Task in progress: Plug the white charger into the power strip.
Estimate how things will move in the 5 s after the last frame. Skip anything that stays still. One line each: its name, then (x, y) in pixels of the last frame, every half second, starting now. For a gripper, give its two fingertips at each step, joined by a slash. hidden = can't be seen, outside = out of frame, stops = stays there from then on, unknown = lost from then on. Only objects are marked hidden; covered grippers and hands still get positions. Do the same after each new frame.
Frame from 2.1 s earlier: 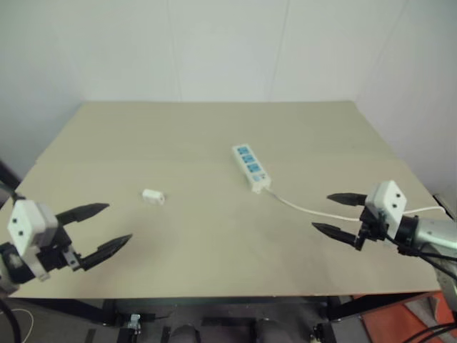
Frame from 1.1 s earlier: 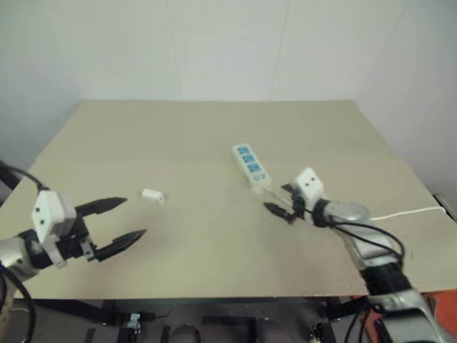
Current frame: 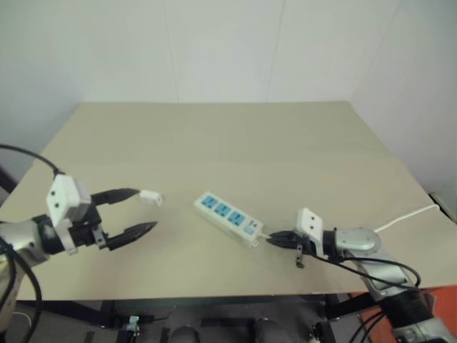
white power strip: (229, 219) (232, 217) (232, 217) (226, 218) (223, 218) (222, 218) (221, 218) (214, 224) (210, 232) stops
left gripper: (140, 191)/(158, 222) (140, 195)/(156, 226) (137, 197)/(151, 228) (136, 199)/(150, 232) (135, 199)/(149, 232) (135, 196)/(148, 229) (135, 192)/(148, 226) (139, 184)/(144, 212) (145, 182)/(141, 205) (149, 186)/(139, 206) (152, 189)/(143, 209)
right gripper: (268, 236)/(266, 240) (275, 214)/(264, 236) (252, 212)/(236, 232) (246, 211)/(230, 232) (243, 211)/(228, 232) (242, 211)/(229, 232) (241, 212)/(229, 233) (235, 213)/(226, 237) (230, 218)/(225, 244) (228, 220)/(224, 247) (229, 220)/(225, 248)

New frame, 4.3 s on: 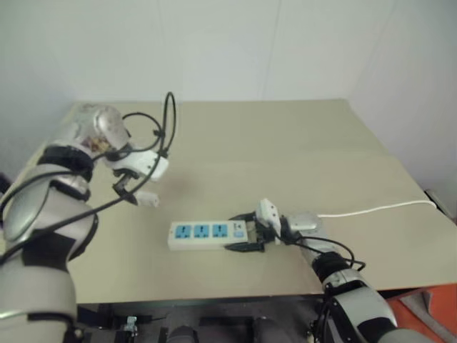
white charger: (148, 199) (149, 198) (150, 198) (151, 198) (174, 178) (195, 177) (213, 192) (216, 207) (216, 221) (214, 228) (216, 227)
left gripper: (148, 184)/(138, 205) (151, 187)/(142, 208) (154, 190)/(145, 210) (157, 194)/(149, 210) (180, 174)/(177, 188) (198, 168)/(203, 180) (214, 179)/(223, 191) (219, 194)/(226, 207) (221, 210)/(226, 224) (220, 219)/(224, 233) (221, 217)/(226, 232)

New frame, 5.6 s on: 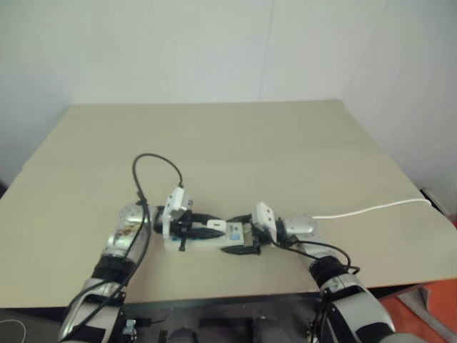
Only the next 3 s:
left gripper: (222, 220)/(226, 234) (221, 221)/(226, 235) (221, 222)/(226, 235) (220, 222)/(224, 242) (206, 205)/(210, 229) (193, 188)/(196, 216) (181, 179)/(185, 209)
right gripper: (225, 222)/(221, 249) (225, 222)/(221, 249) (224, 222)/(221, 249) (224, 222)/(221, 249) (228, 223)/(225, 251) (231, 223)/(229, 253) (239, 224)/(237, 254)

